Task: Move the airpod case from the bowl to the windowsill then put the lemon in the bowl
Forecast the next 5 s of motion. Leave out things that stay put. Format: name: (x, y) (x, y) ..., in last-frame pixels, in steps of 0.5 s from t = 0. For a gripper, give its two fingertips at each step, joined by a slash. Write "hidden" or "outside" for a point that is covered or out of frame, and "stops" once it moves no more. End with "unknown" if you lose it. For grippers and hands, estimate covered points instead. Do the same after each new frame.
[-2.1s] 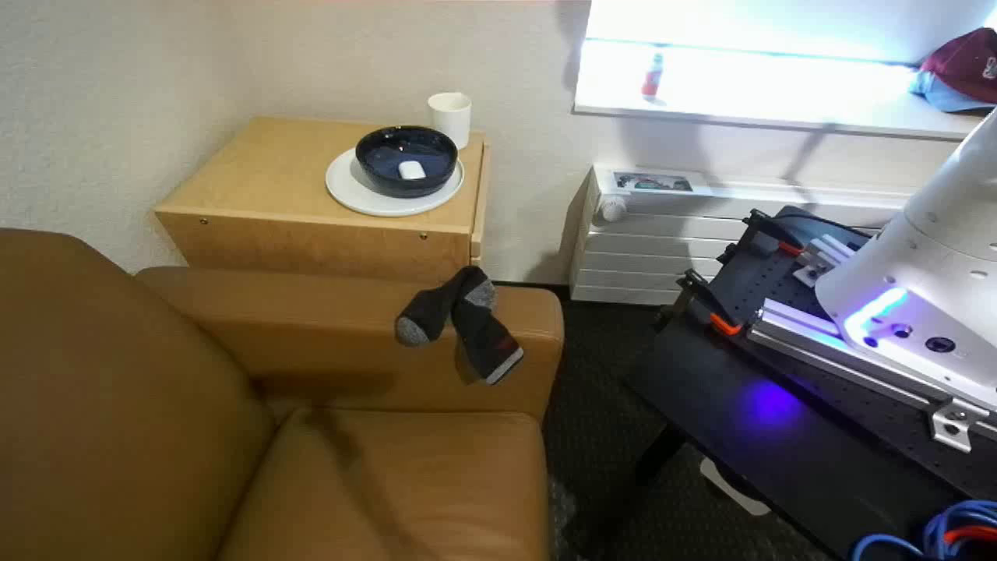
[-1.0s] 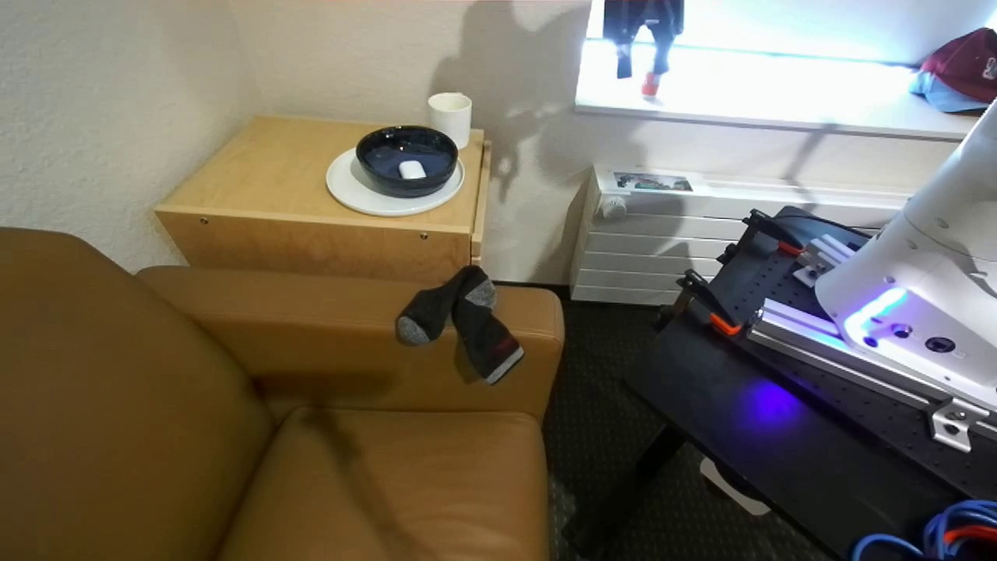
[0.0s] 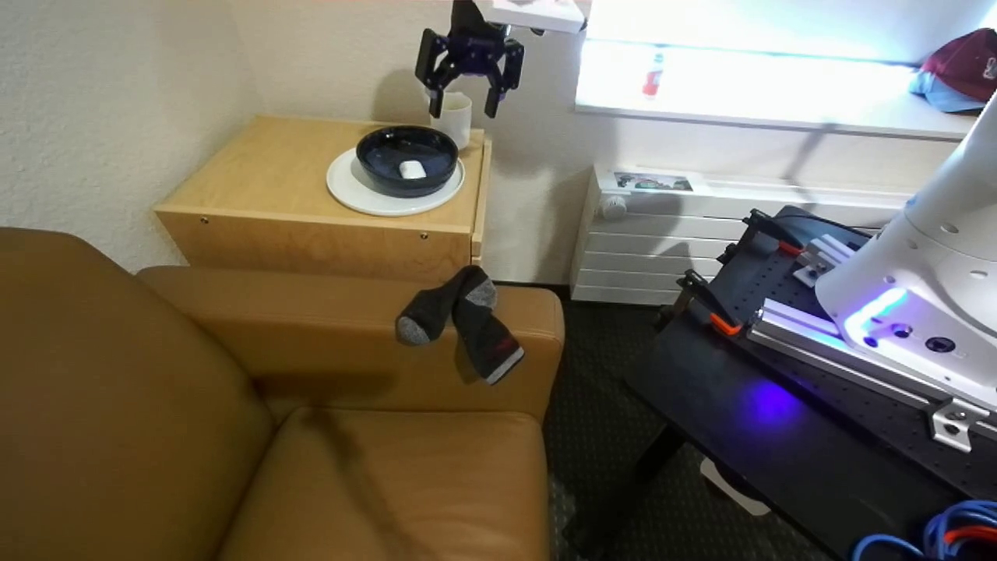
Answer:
white airpod case: (411, 170) (411, 170) (411, 170) (411, 170) (411, 170) (411, 170) (411, 170) (411, 170) (410, 170) (398, 148) (438, 108)
gripper: (487, 114)/(437, 115) (483, 117)/(435, 119) (446, 125)/(397, 128) (445, 126)/(397, 129) (434, 144)/(389, 144) (427, 157)/(382, 155) (434, 172)/(390, 173) (426, 173)/(395, 173) (421, 173)/(398, 173) (408, 159)/(385, 157) (427, 105)/(401, 102)

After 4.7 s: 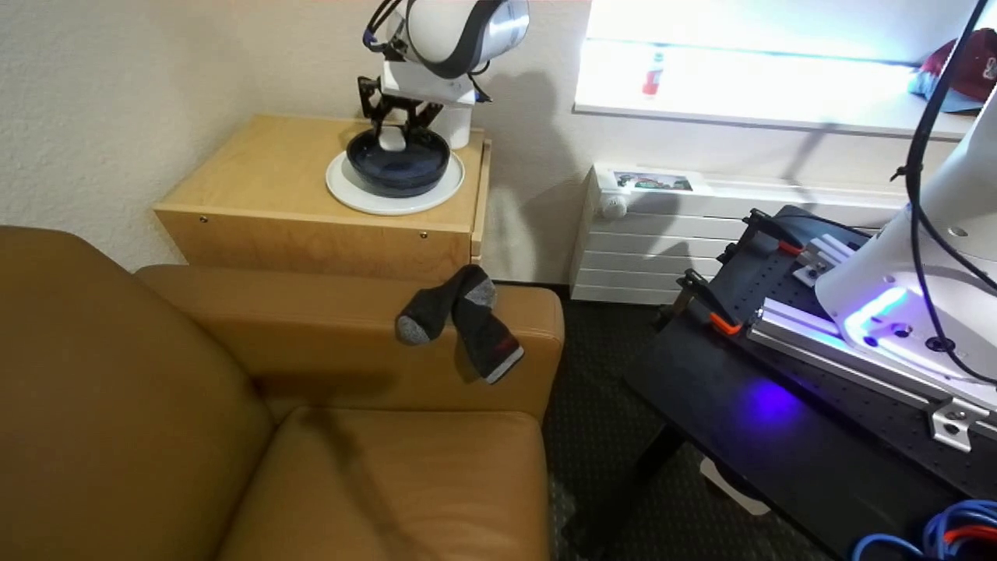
white airpod case: (393, 139) (461, 92) (505, 63) (573, 65) (627, 71) (679, 75) (723, 81) (715, 91) (709, 95) (702, 97) (698, 98)
gripper: (402, 140)/(378, 137) (462, 92)/(435, 89) (523, 62)/(497, 51) (570, 73)/(549, 63) (658, 75)/(639, 66) (685, 79)/(669, 70) (732, 87)/(721, 77) (722, 97)/(713, 87) (715, 102)/(712, 92) (702, 103)/(698, 94) (710, 103)/(704, 89)

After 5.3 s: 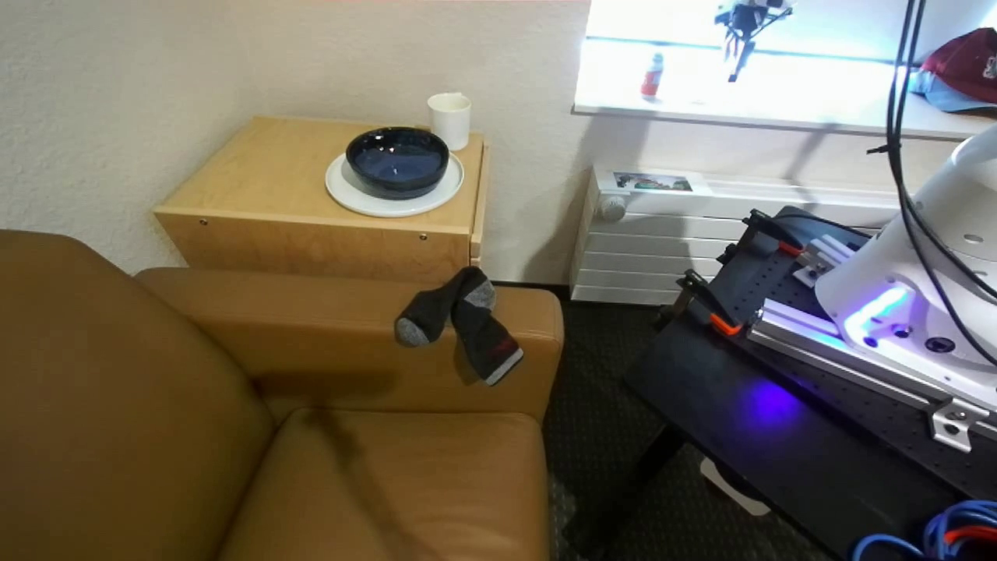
gripper: (732, 81)/(723, 64) (762, 44)/(739, 25) (758, 40)/(731, 21) (666, 40)/(632, 21) (648, 35)/(610, 16) (559, 66)/(520, 45) (545, 71)/(506, 51) (509, 86)/(474, 64) (501, 93)/(467, 70) (487, 102)/(455, 80) (473, 110)/(442, 87)

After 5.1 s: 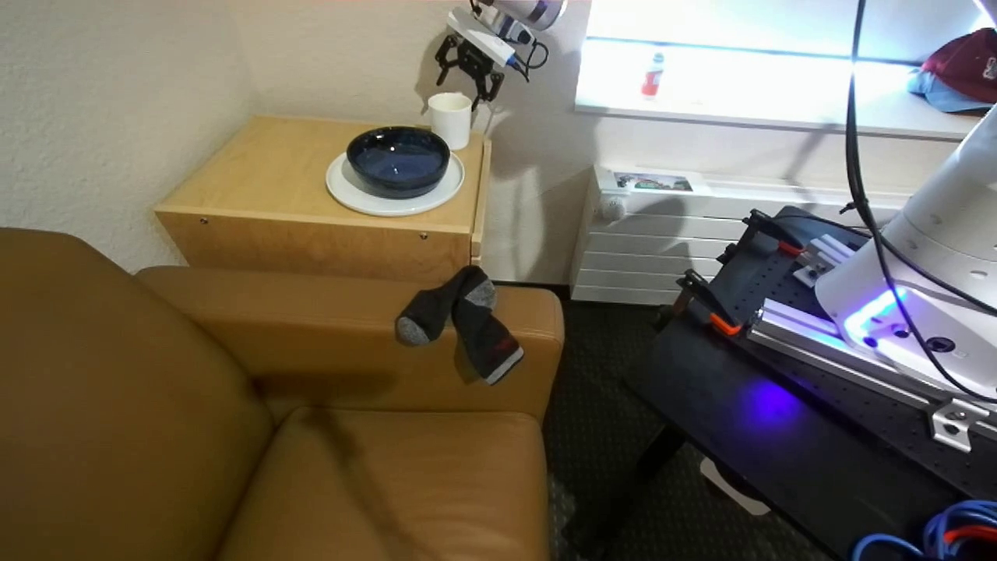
white mug: (450, 120) (450, 120) (450, 120) (453, 119) (451, 116) (456, 92) (456, 69) (439, 70) (419, 74) (399, 78) (375, 80)
yellow lemon: hidden hidden hidden hidden hidden hidden (457, 72) (442, 74) (420, 80) (398, 85) (372, 87)
gripper: (472, 110)/(441, 87) (475, 117)/(443, 96) (474, 120)/(446, 102) (466, 116)/(454, 108) (462, 114)/(456, 110) (467, 89)/(460, 86) (470, 34)/(462, 34) (437, 50)/(428, 51) (414, 39)/(405, 40) (395, 47)/(386, 48) (358, 40)/(348, 41)

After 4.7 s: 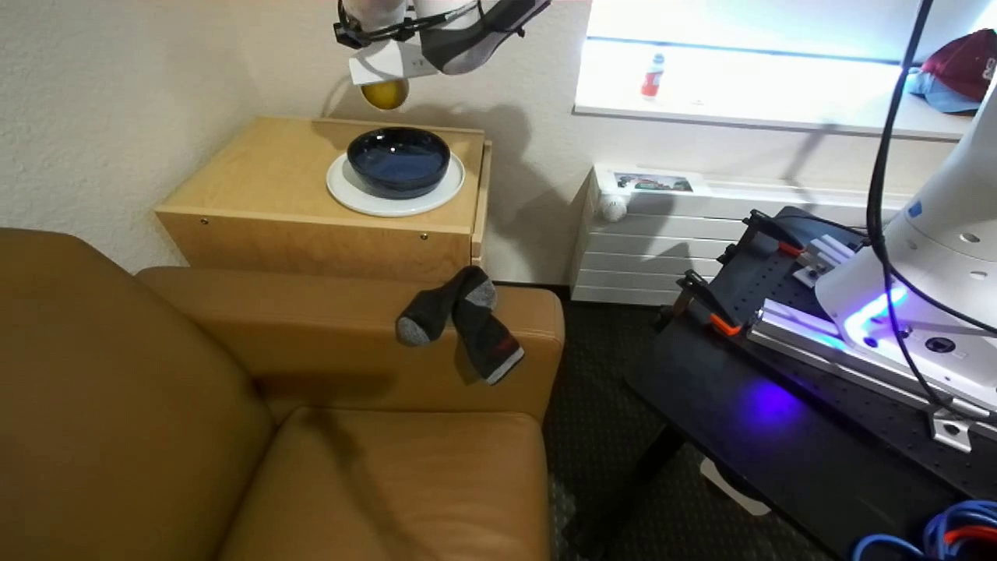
white mug: (388, 83) (366, 79) (369, 89) (374, 90) (379, 90) (382, 96) (380, 102) (395, 110) (400, 114) (406, 113) (408, 111)
yellow lemon: (385, 90) (363, 85) (366, 92) (371, 93) (376, 93) (378, 100) (374, 104) (389, 113) (393, 117) hidden hidden
gripper: (377, 47)/(368, 48) (353, 33)/(343, 33) (362, 50)/(352, 49) (364, 43)/(355, 41) (372, 53)/(363, 51) (363, 53)/(354, 53) (364, 56)/(355, 57) (382, 67)/(373, 69) (384, 71)/(375, 74) (385, 68)/(376, 72) (382, 63)/(374, 67)

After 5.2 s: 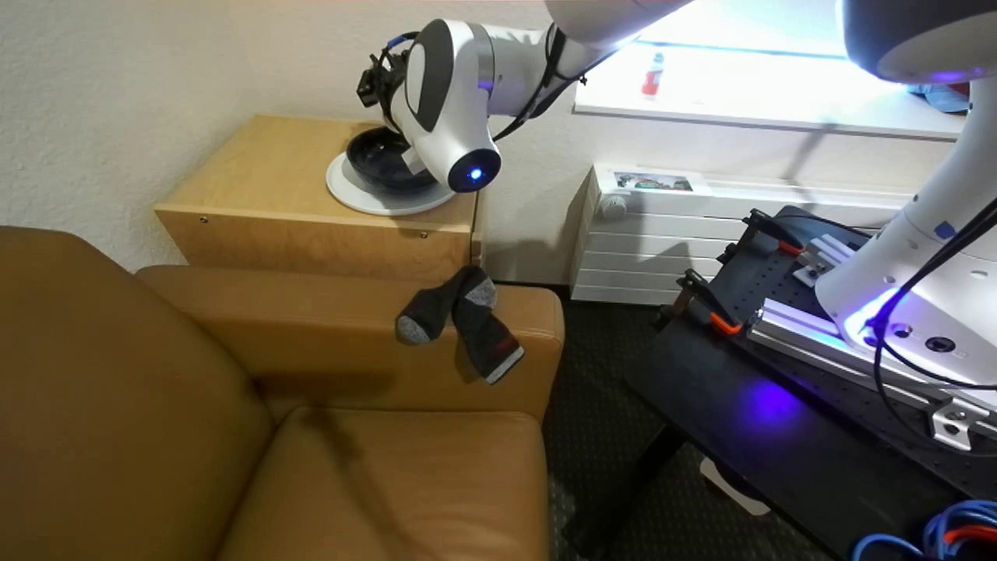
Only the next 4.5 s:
white mug: (410, 111) (405, 106) (406, 102) (408, 97) (403, 45) (399, 11) hidden hidden hidden hidden
gripper: (383, 61)/(374, 66) (372, 49)/(364, 55) (380, 44)/(371, 49) (383, 44)/(373, 49) (392, 20)/(381, 21) outside outside outside outside outside

